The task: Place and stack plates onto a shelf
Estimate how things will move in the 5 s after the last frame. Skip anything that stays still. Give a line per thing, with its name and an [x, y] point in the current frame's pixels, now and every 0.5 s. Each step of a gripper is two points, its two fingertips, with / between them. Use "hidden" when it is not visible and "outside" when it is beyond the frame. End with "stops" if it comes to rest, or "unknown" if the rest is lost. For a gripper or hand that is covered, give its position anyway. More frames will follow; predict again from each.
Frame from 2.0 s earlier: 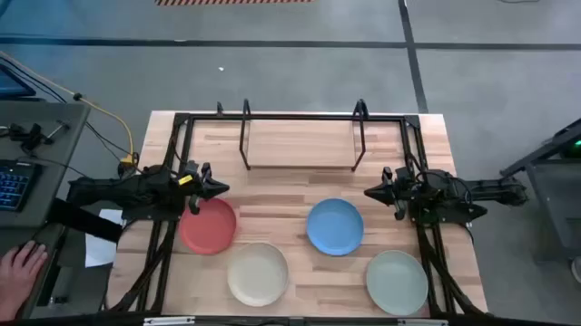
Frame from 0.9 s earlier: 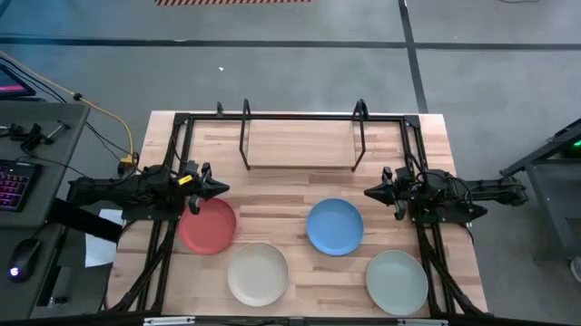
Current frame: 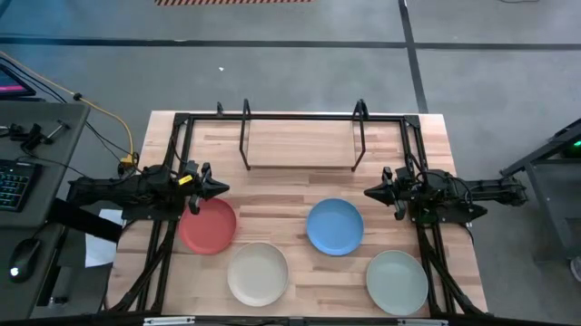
blue plate: [335, 226] [335, 226] [335, 226] [335, 226] [335, 226] [333, 229] [331, 231] [320, 215] [319, 162] [327, 146] [329, 139]
robot's right gripper: [365, 193]/[365, 193] [365, 193]/[365, 193] [370, 175]/[370, 175] [384, 155]/[384, 155] [365, 194]/[373, 193] [358, 216]/[368, 215] [359, 223]/[362, 222] [344, 205]/[344, 205] [341, 168]/[341, 168] [342, 168]/[342, 168] [340, 161]/[340, 161]

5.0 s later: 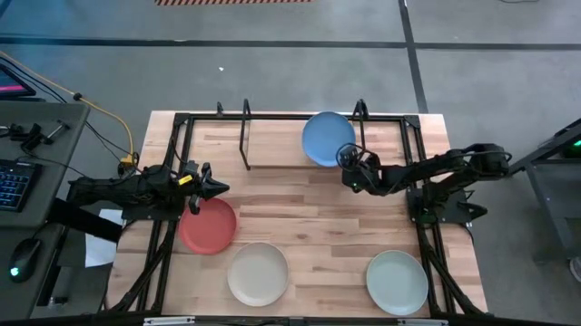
robot's left gripper: [229, 189]/[229, 189] [229, 189]/[229, 189] [229, 189]/[229, 189] [229, 189]/[229, 189] [229, 189]/[229, 189] [229, 187]/[229, 187] [229, 179]/[229, 179] [233, 169]/[233, 172] [239, 204]/[238, 213] [226, 231]/[233, 236] [231, 236]/[239, 239]
robot's right gripper: [340, 161]/[340, 161] [341, 160]/[342, 162] [343, 157]/[345, 162] [329, 201]/[333, 200] [325, 203]/[325, 196] [341, 189]/[341, 188] [345, 191]/[345, 191] [344, 184]/[344, 184] [344, 184]/[344, 184] [344, 186]/[344, 186] [344, 188]/[344, 188]

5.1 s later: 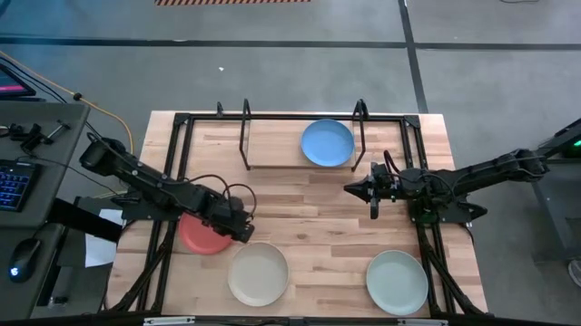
red plate: [207, 225] [207, 225] [207, 225] [208, 225] [216, 223] [253, 211] [281, 166] [282, 140] [277, 139] [275, 142] [274, 143]
robot's left gripper: [236, 234]/[243, 237] [237, 232]/[245, 234] [225, 235]/[234, 238] [226, 236]/[234, 239] [228, 232]/[229, 232] [260, 233]/[260, 233] [285, 180]/[285, 180] [281, 160]/[281, 160] [280, 159]/[280, 159] [276, 165]/[276, 166] [282, 166]/[282, 167]

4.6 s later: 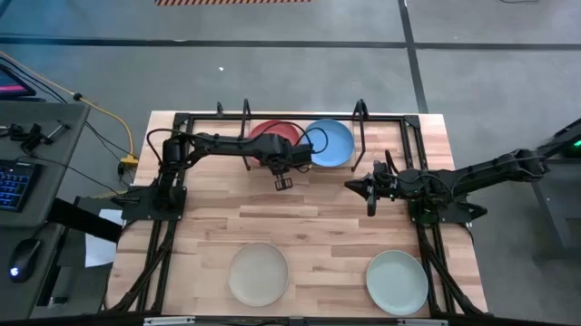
beige plate: [258, 273] [258, 273] [258, 273] [258, 273] [258, 273] [259, 274] [259, 274] [261, 276] [274, 262] [315, 166] [318, 149]
robot's left gripper: [279, 165]/[279, 166] [282, 166]/[282, 167] [281, 163]/[282, 167] [294, 168]/[297, 176] [287, 187]/[288, 194] [262, 209]/[266, 213] [241, 245]/[246, 250] [243, 250]/[248, 255] [254, 240]/[254, 240] [288, 154]/[288, 154] [276, 124]/[276, 124]

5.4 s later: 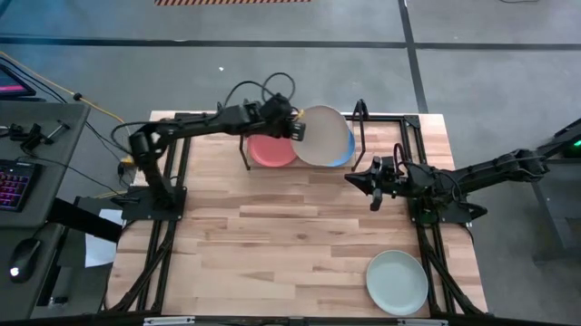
beige plate: [320, 136] [330, 139] stops
pale green plate: [397, 283] [397, 283] [397, 283] [397, 283] [397, 283] [397, 283] [397, 283] [397, 283] [397, 283] [393, 288] [377, 287]
robot's left gripper: [292, 130]/[292, 130] [304, 132]/[304, 132] [305, 131]/[307, 131] [305, 129]/[311, 130] [304, 132]/[308, 139] [278, 177]/[279, 184] [273, 179]/[274, 186] stops
robot's right gripper: [345, 177]/[345, 177] [345, 175]/[345, 175] [345, 175]/[345, 175] [345, 176]/[345, 176] [346, 174]/[346, 174] [346, 174]/[346, 174] [345, 189]/[345, 188] [379, 247]/[380, 239] [395, 259]/[396, 250] [398, 261]/[398, 256] [386, 267]/[386, 267]

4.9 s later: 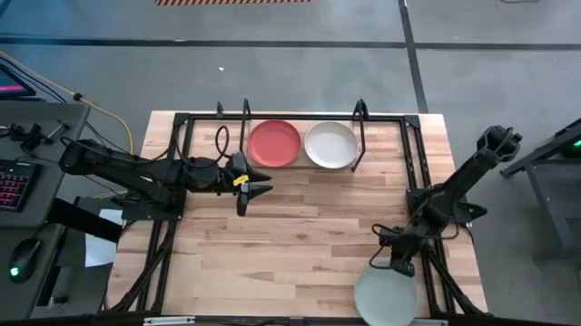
pale green plate: [387, 295] [315, 231] [284, 171] [277, 154] [273, 143] stops
robot's left gripper: [272, 179]/[273, 187] [262, 160]/[262, 168] [256, 150]/[257, 158] [256, 150]/[257, 158] [256, 150]/[257, 158] [256, 148]/[257, 156] [255, 146]/[257, 154] [255, 146]/[257, 154] stops
robot's right gripper: [391, 267]/[391, 267] [334, 218]/[334, 218] [304, 167]/[304, 167] [301, 131]/[301, 131] [295, 135]/[295, 135] [294, 136]/[298, 136] [304, 140]/[312, 136] [327, 176]/[329, 172] [339, 171]/[339, 166] [339, 169]/[339, 169] [339, 171]/[339, 171]

